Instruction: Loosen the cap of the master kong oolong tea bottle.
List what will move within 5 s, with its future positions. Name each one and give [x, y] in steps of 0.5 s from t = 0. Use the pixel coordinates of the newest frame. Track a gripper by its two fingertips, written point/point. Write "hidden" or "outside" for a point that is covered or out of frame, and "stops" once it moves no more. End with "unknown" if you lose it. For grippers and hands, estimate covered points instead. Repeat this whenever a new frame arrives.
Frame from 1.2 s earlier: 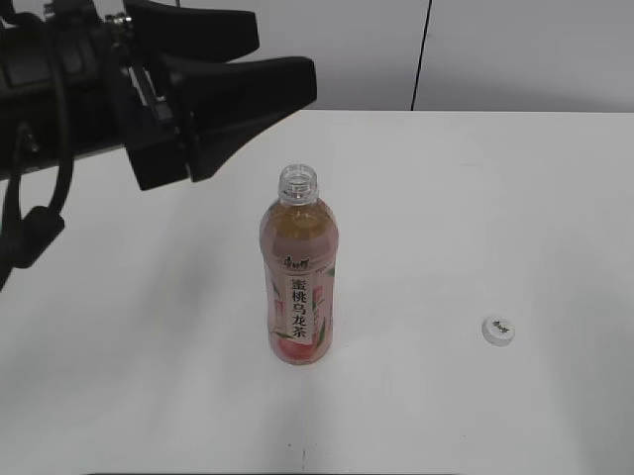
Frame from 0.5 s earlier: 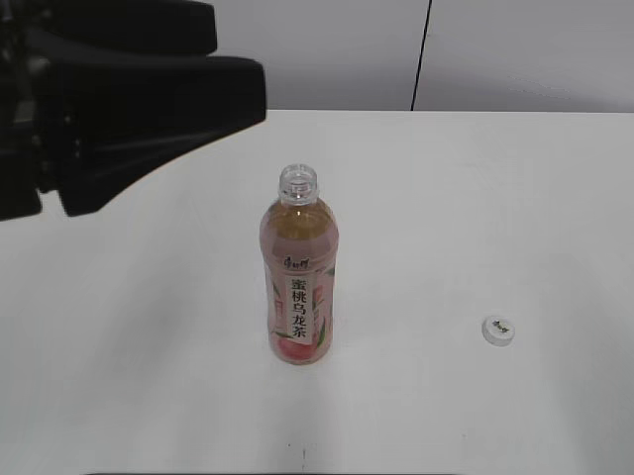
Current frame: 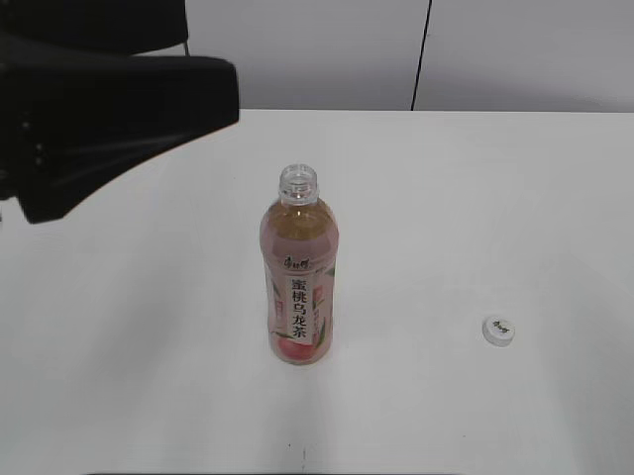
robot's left gripper: [181, 19]/[207, 74] [178, 21]/[207, 73] [136, 2]/[181, 23] [55, 74]/[115, 76] outside outside outside outside outside outside outside

